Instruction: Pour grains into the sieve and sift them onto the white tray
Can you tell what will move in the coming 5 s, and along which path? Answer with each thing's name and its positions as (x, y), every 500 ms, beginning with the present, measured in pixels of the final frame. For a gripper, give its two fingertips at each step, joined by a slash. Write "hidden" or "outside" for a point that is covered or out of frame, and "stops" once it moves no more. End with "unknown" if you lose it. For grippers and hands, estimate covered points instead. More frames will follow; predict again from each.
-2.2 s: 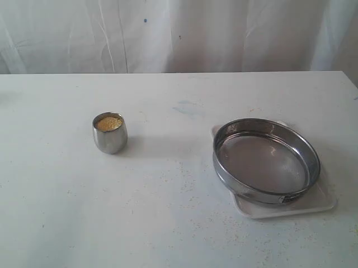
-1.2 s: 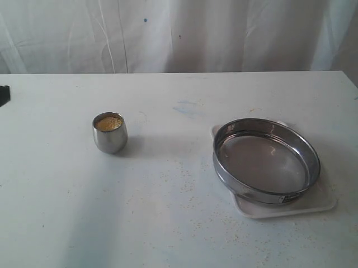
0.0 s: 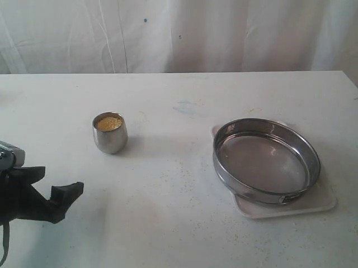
small steel cup: (110, 133) (110, 133) (110, 133) (109, 133) (109, 132) (108, 130) (109, 131) (126, 126) (151, 115) (210, 86) (239, 97)
yellow grains: (109, 128) (109, 128) (109, 128) (109, 127) (108, 126) (107, 124) (108, 125) (125, 121) (150, 110) (210, 80) (238, 92)
robot's left gripper: (45, 172)/(84, 183) (41, 177)/(83, 186) (85, 123)/(117, 148) (95, 115)/(125, 137) (104, 118)/(131, 140) (108, 121)/(131, 139) (111, 124)/(132, 141) (122, 131)/(139, 150) (159, 114)/(176, 137) (213, 73)/(235, 103) (243, 89)/(271, 117)

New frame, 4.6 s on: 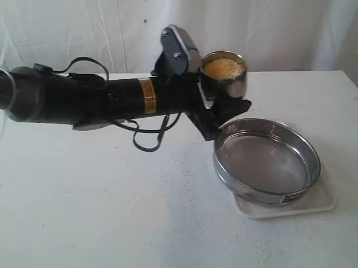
small steel cup: (224, 79) (243, 102) (243, 111) (244, 120) (250, 115) (257, 121) (261, 137) (262, 138) (253, 131) (248, 122) (248, 114)
yellow grains: (223, 74) (242, 97) (244, 109) (247, 121) hidden hidden (271, 172) (269, 178) (266, 178) (264, 177) (263, 176)
robot's left gripper: (231, 72)/(256, 104) (239, 98)/(267, 124) (233, 112)/(262, 138) (225, 113)/(248, 146) (235, 114)/(247, 154) (254, 105)/(258, 146) (257, 120)/(247, 159) (262, 120)/(245, 157) (253, 110)/(231, 144) (259, 100)/(229, 128) (273, 90)/(233, 106)

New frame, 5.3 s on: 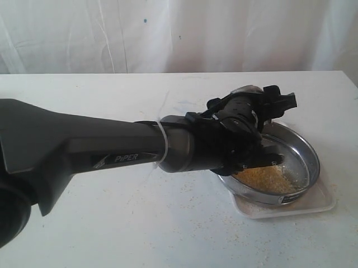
small steel cup: (249, 109) (262, 101) (225, 99) (96, 104) (101, 115) (106, 125) (111, 136) stops
robot's left gripper: (274, 91)/(233, 105) (259, 69)/(251, 115) (207, 87)/(228, 125) (87, 104)/(119, 123) (102, 114)/(130, 131) (109, 127)/(135, 143) (107, 121)/(140, 141) (31, 38)/(80, 72) outside outside outside

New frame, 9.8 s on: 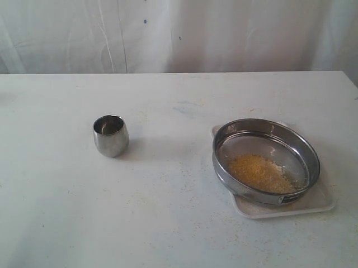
round steel sieve: (266, 161) (266, 161) (266, 161) (266, 161) (266, 161) (264, 159) (271, 159) (278, 150) (278, 144) (277, 140) (275, 135)
yellow grains: (261, 174) (261, 174) (261, 174) (261, 174) (261, 174) (258, 171) (263, 173) (267, 171) (266, 169) (265, 168) (264, 166)
robot's right gripper: outside (333, 175)/(333, 175) (307, 147)/(340, 150) (304, 159)/(329, 162) (300, 159)/(317, 161) (304, 160)/(307, 160) (313, 159)/(315, 159) (321, 149)/(324, 149) (330, 151)/(333, 151) (328, 139)/(331, 139) (322, 139)/(324, 140)

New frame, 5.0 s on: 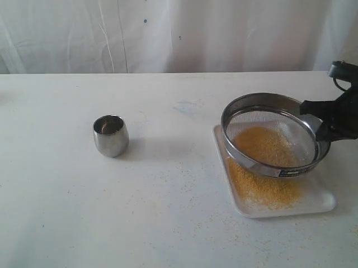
round steel sieve: (275, 135) (276, 131) (275, 134) (275, 137) (278, 128) (276, 133) (276, 131) (277, 128) (276, 137) (277, 133) (276, 142)
robot's right gripper: (322, 139)/(324, 140) (320, 137)/(323, 137) (319, 145)/(321, 146) (320, 141)/(322, 142) (320, 145)/(322, 146) (319, 148)/(322, 149) (319, 142)/(322, 142) (321, 133)/(324, 134) (322, 139)/(324, 139) (321, 142)/(323, 142) (322, 144)/(325, 145)

